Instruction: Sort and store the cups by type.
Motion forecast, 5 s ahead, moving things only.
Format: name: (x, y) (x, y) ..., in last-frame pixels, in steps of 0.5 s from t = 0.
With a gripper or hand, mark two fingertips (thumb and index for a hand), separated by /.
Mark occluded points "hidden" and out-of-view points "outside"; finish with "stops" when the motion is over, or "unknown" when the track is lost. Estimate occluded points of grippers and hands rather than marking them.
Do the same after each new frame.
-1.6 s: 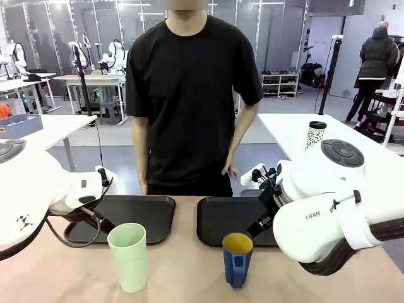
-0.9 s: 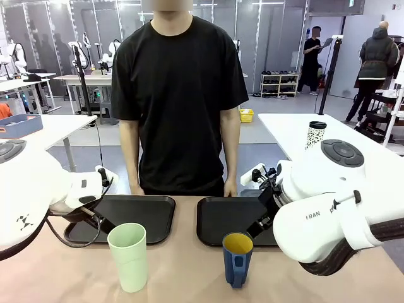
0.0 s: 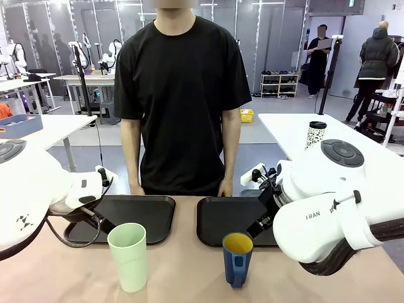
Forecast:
hand on the left: (145, 200)/(141, 209) (145, 200)/(141, 209) (145, 200)/(141, 209) (145, 200)/(141, 209) (145, 200)/(141, 209) (145, 200)/(141, 209) (145, 200)/(141, 209) (137, 171)/(131, 176) (150, 163)/(136, 183) (151, 169)/(135, 193) (152, 173)/(134, 198)
hand on the right: (218, 196)/(224, 204) (218, 196)/(224, 204) (218, 196)/(224, 204) (218, 196)/(223, 204) (218, 196)/(223, 204) (218, 196)/(223, 204) (218, 196)/(223, 204) (218, 196)/(224, 204) (218, 195)/(224, 200) (213, 191)/(216, 194) (213, 192)/(217, 196)
robot's left gripper: (114, 233)/(94, 220) (114, 232)/(94, 219) (116, 189)/(95, 177) (123, 173)/(101, 158) (115, 181)/(93, 167) (85, 203)/(64, 193) (82, 207)/(60, 200) stops
robot's right gripper: (274, 217)/(252, 233) (274, 215)/(253, 231) (285, 160)/(260, 178) (285, 147)/(257, 167) (294, 150)/(266, 168) (323, 181)/(297, 194) (325, 195)/(300, 205) stops

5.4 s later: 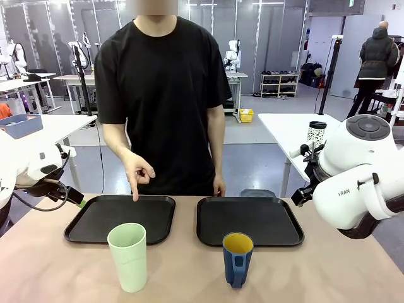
hand on the left: (154, 176)/(135, 201) (161, 180)/(138, 204) (162, 181)/(139, 204) (159, 179)/(136, 202) (160, 175)/(137, 198) (159, 174)/(137, 196) (158, 174)/(136, 196) (156, 174)/(135, 196) (156, 175)/(134, 197) stops
hand on the right: (215, 195)/(221, 199) (230, 198)/(235, 205) (230, 198)/(235, 205) (227, 198)/(232, 205) stops
robot's left gripper: (82, 206)/(60, 200) (79, 208)/(59, 199) (47, 230)/(46, 207) (35, 236)/(42, 210) (38, 249)/(49, 223) (45, 264)/(62, 238) (74, 269)/(86, 242) (81, 274)/(98, 247) (86, 259)/(103, 234) (87, 250)/(103, 227) (87, 250)/(104, 227)

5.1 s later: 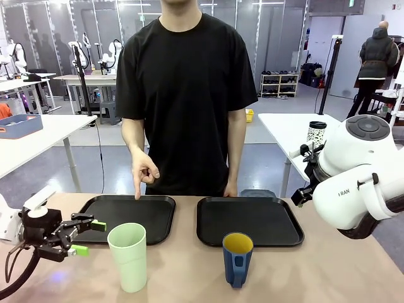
light green plastic cup: (129, 257) (129, 257) (129, 257) (129, 257) (131, 257) (131, 258) (133, 257) (135, 256) (137, 255) (124, 240) (112, 229)
hand on the left: (158, 177)/(137, 199) (159, 178)/(138, 200) (160, 177)/(140, 199) (160, 177)/(141, 199) (160, 178)/(141, 201) (160, 179)/(140, 201) (160, 177)/(143, 197) (160, 173)/(149, 189) (161, 169)/(155, 181) (152, 183)/(149, 193) (146, 199)/(142, 208)
robot's left gripper: (88, 252)/(105, 228) (100, 262)/(117, 239) (108, 265)/(124, 241) (117, 265)/(133, 242) (124, 270)/(140, 246) (126, 272)/(144, 248) (129, 274)/(147, 251) (135, 278)/(152, 257) (140, 272)/(154, 255) (128, 259)/(143, 239) (113, 246)/(127, 226)

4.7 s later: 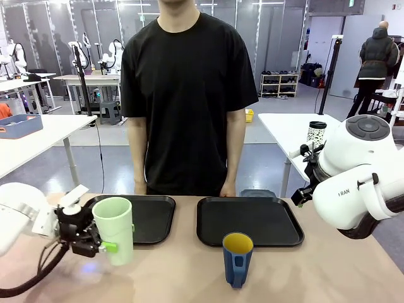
light green plastic cup: (116, 230) (110, 229) (110, 229) (110, 229) (110, 229) (110, 229) (110, 229) (112, 230) (137, 224) (162, 217) (187, 210)
hand on the left: (146, 198)/(143, 207) (145, 199)/(141, 208) (144, 199)/(140, 208) (143, 199)/(138, 208) (141, 199)/(136, 207) (139, 198)/(134, 207) (136, 198)/(131, 206) (139, 198)/(134, 206) (141, 198)/(137, 206) (144, 198)/(139, 206) (146, 198)/(141, 206)
hand on the right: (220, 197)/(227, 204) (220, 197)/(225, 204) (215, 188)/(221, 193) (211, 179)/(217, 183) (211, 173)/(220, 185) (213, 169)/(225, 191) (206, 165)/(217, 187) (206, 166)/(217, 189) (208, 166)/(219, 190) (210, 167)/(220, 191) (211, 167)/(222, 191)
robot's left gripper: (117, 248)/(132, 228) (113, 247)/(127, 227) (113, 246)/(127, 226) (113, 246)/(127, 227) (113, 246)/(127, 226) (113, 246)/(127, 226) (113, 246)/(127, 226) (116, 248)/(131, 228) (160, 233)/(169, 214) (194, 222)/(199, 205) (194, 223)/(198, 206)

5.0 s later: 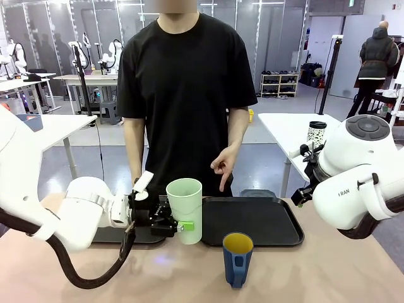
light green plastic cup: (187, 210) (198, 205) (208, 200) (217, 196) (218, 194) (216, 196) (216, 197) (217, 198) (218, 199) (216, 200) (213, 200)
robot's left gripper: (194, 223)/(198, 206) (205, 218)/(207, 201) (223, 209)/(221, 193) (226, 205)/(221, 191) (228, 201)/(222, 188) (225, 205)/(220, 192) (225, 206)/(220, 193) (225, 208)/(219, 193) (225, 210)/(219, 194) (220, 212)/(215, 195) (213, 212)/(208, 195)

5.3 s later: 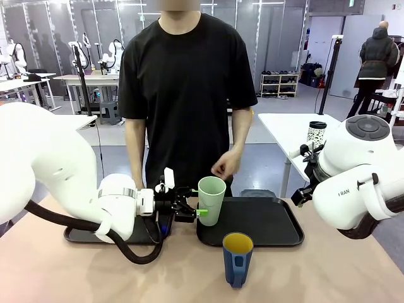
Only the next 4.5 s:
hand on the right: (212, 170)/(222, 180) (224, 186)/(231, 193) (230, 196)/(237, 201) (228, 196)/(235, 201) (228, 196)/(235, 201) (228, 196)/(234, 201) (227, 196)/(234, 201) (230, 165)/(237, 169) (234, 65)/(246, 70) (215, 158)/(229, 193)
robot's left gripper: (206, 210)/(201, 193) (196, 210)/(192, 192) (183, 210)/(178, 192) (181, 215)/(177, 196) (181, 212)/(177, 193) (178, 214)/(174, 195) (130, 225)/(133, 201) (102, 226)/(107, 202) (83, 230)/(89, 206) (84, 231)/(90, 207)

